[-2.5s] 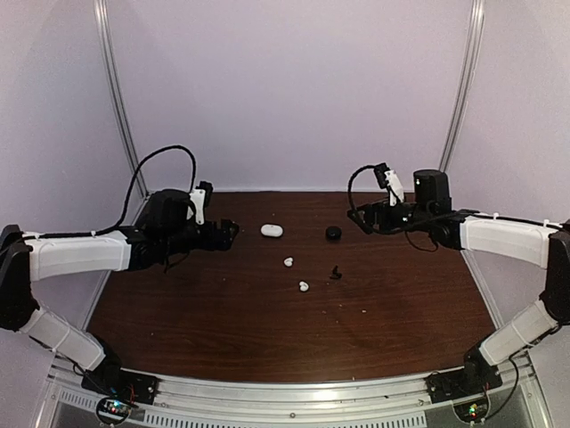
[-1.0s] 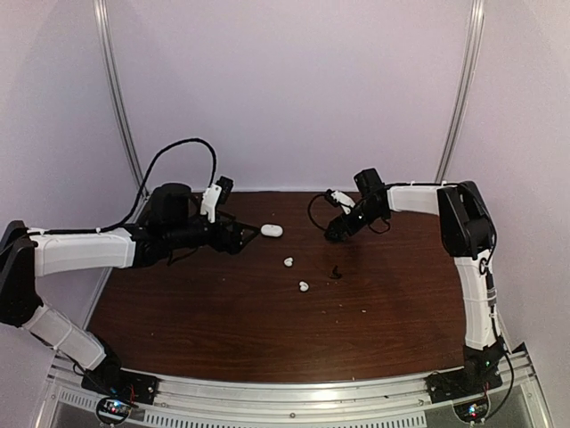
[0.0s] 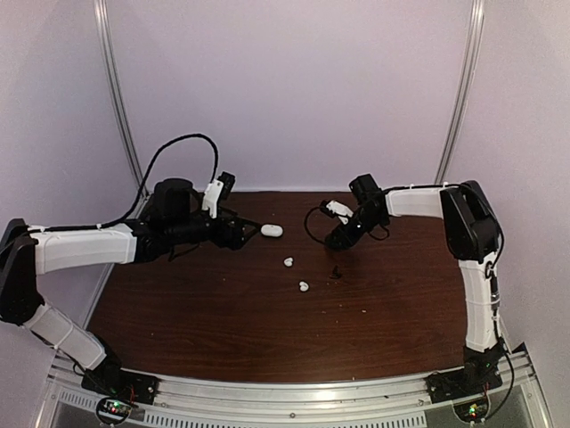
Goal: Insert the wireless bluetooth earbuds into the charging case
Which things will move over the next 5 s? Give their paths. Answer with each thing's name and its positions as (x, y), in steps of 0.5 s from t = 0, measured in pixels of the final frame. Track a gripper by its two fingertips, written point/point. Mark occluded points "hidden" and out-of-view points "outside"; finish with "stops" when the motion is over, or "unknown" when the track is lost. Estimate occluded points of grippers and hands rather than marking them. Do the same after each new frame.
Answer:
black round charging case: (332, 242) (303, 282) (301, 341) (302, 349) (302, 349) (302, 349) (299, 351) (300, 348) (303, 345) (306, 344) (309, 345)
left gripper: (261, 225)/(259, 228) (246, 224)/(245, 227) (234, 236)/(233, 239) (234, 244)/(233, 248) (232, 240)/(232, 244) (232, 244)/(231, 248) (230, 244)/(229, 248) (227, 246)/(227, 250) stops
right gripper: (325, 240)/(331, 248) (298, 277)/(301, 290) (297, 336)/(297, 348) (301, 343)/(304, 364) (313, 343)/(319, 362) (296, 343)/(301, 360) (288, 351)/(300, 371) (291, 346)/(303, 366) (295, 341)/(303, 361) (299, 339)/(306, 359) (302, 342)/(314, 361)

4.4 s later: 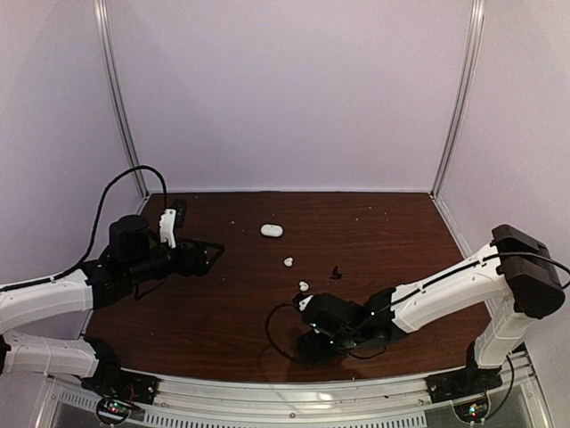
black round charging case: (305, 344) (308, 345) (314, 346) (318, 334) (322, 323) (326, 312) (326, 316) (325, 319) (322, 310) (318, 292) (313, 263)
left gripper: (225, 246)/(224, 250) (226, 247)/(225, 251) (226, 250)/(225, 253) (250, 262)/(248, 277) (275, 275)/(271, 302) (299, 287)/(294, 325) (316, 296)/(309, 327) (325, 306)/(320, 327) (326, 302)/(324, 316) (324, 285)/(323, 298) (319, 258)/(319, 269)
right gripper: (298, 339)/(305, 358) (301, 341)/(313, 361) (307, 342)/(319, 359) (312, 330)/(322, 346) (316, 318)/(325, 333) (320, 307)/(328, 321) (321, 310)/(328, 324) (322, 313)/(328, 327) (325, 299)/(331, 315) (332, 272)/(337, 291) (340, 241)/(342, 264)

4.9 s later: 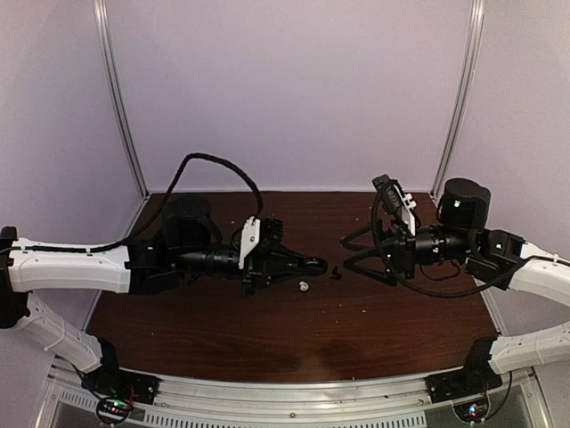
black round charging case: (313, 267) (310, 237) (309, 226) (310, 229) (310, 242) (312, 274) (308, 292) (305, 295) (307, 291) (310, 273) (303, 229)
left gripper: (321, 261)/(321, 272) (308, 232)/(307, 245) (303, 221)/(303, 234) (302, 224)/(303, 240) (295, 229)/(297, 253) (291, 247)/(291, 275) (300, 267)/(296, 290) (305, 279)/(302, 294) (308, 279)/(305, 293) (309, 264)/(307, 277) (299, 220)/(299, 234)
right gripper: (341, 243)/(344, 265) (330, 232)/(330, 258) (321, 226)/(318, 249) (316, 226)/(311, 243) (315, 240)/(311, 254) (314, 269)/(311, 283) (309, 286)/(307, 300) (307, 290)/(306, 302) (313, 279)/(311, 302) (333, 250)/(326, 285) (331, 222)/(321, 254)

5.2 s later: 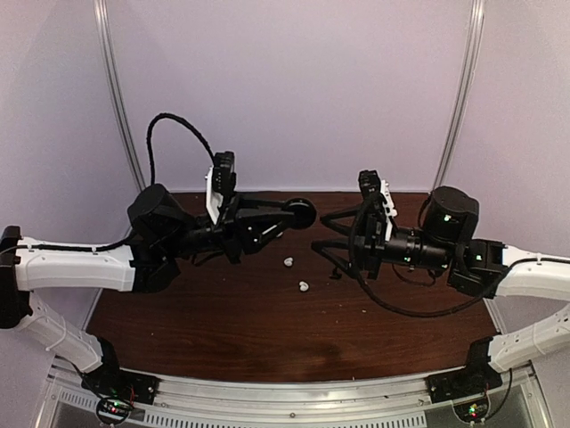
black round charging case: (298, 214) (298, 212) (300, 214) (299, 221) (299, 226) (296, 234) (292, 244) (290, 248) (290, 250) (289, 252) (284, 257)
left gripper: (294, 205)/(295, 219) (293, 204)/(294, 218) (295, 206)/(296, 220) (293, 213)/(295, 228) (293, 218)/(296, 234) (290, 225)/(298, 248) (289, 235)/(301, 261) (287, 241)/(302, 267) (287, 243)/(302, 268) (286, 249)/(300, 271) (281, 256)/(293, 276)
right gripper: (321, 219)/(312, 246) (307, 211)/(298, 236) (305, 212)/(297, 229) (303, 215)/(298, 234) (302, 217)/(300, 230) (299, 223)/(297, 236) (295, 233)/(294, 245) (294, 236)/(292, 249) (293, 235)/(291, 252) (295, 225)/(290, 243) (313, 223)/(311, 234)

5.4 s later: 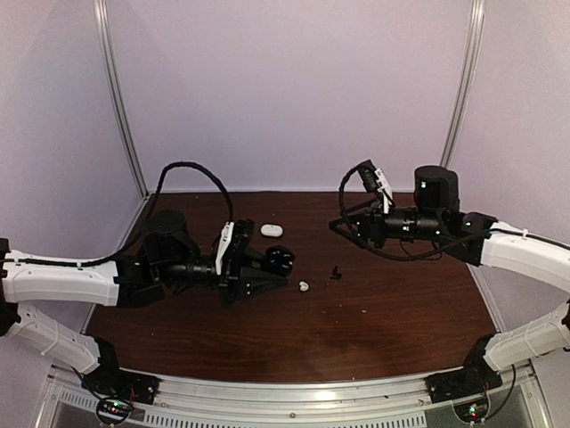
black round charging case: (279, 261) (270, 253) (268, 250) (266, 248) (266, 250) (263, 252) (259, 253) (253, 256) (248, 262) (244, 267) (244, 268)
black earbud: (336, 276) (336, 276) (336, 276) (336, 277) (331, 284) (329, 282) (327, 280) (327, 280) (322, 293) (316, 307) (316, 307)
left gripper: (276, 262)/(288, 282) (270, 255)/(281, 272) (268, 252)/(279, 268) (268, 251)/(279, 267) (267, 253)/(277, 269) (265, 255)/(276, 270) (262, 256)/(272, 271) (256, 259)/(266, 275) (252, 263)/(261, 280) (250, 268)/(257, 285) (250, 269)/(257, 286)
right gripper: (330, 223)/(330, 227) (338, 261)/(340, 267) (335, 270)/(340, 279) (334, 271)/(339, 281) (328, 279)/(334, 291) (328, 276)/(332, 282) (324, 276)/(328, 282) (323, 276)/(329, 283) (321, 292)/(325, 302) (319, 309)/(323, 320) (319, 307)/(322, 315)

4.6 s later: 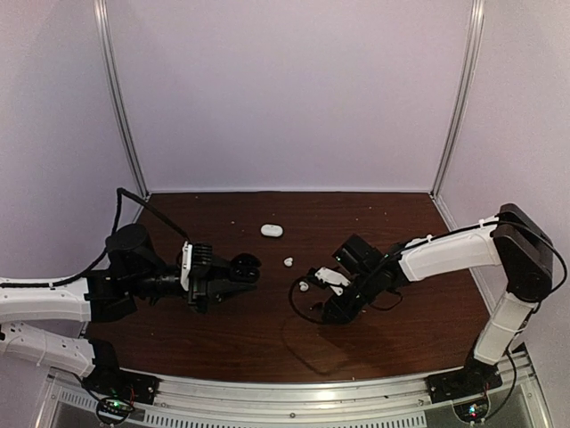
black round charging case: (245, 268) (244, 268) (245, 267) (246, 267) (245, 266) (244, 266) (245, 266) (245, 266) (245, 264) (244, 261) (242, 246)
black earbud: (316, 307) (316, 307) (316, 307) hidden hidden (318, 307) hidden hidden hidden hidden (308, 215)
left gripper: (250, 269)/(257, 286) (250, 269)/(257, 286) (250, 268)/(258, 285) (251, 268)/(258, 285) (250, 267)/(258, 284) (249, 267)/(257, 284) (250, 267)/(258, 284) (250, 267)/(258, 284) (250, 265)/(258, 282) (249, 263)/(258, 278) (248, 249)/(259, 263)
right gripper: (321, 309)/(324, 320) (318, 307)/(322, 313) (312, 305)/(316, 309) (299, 306)/(305, 311) (299, 315)/(305, 321) (321, 314)/(324, 322) (315, 309)/(322, 315) (312, 306)/(320, 310) (313, 298)/(319, 302) (311, 280)/(315, 284) (307, 215)/(309, 219)

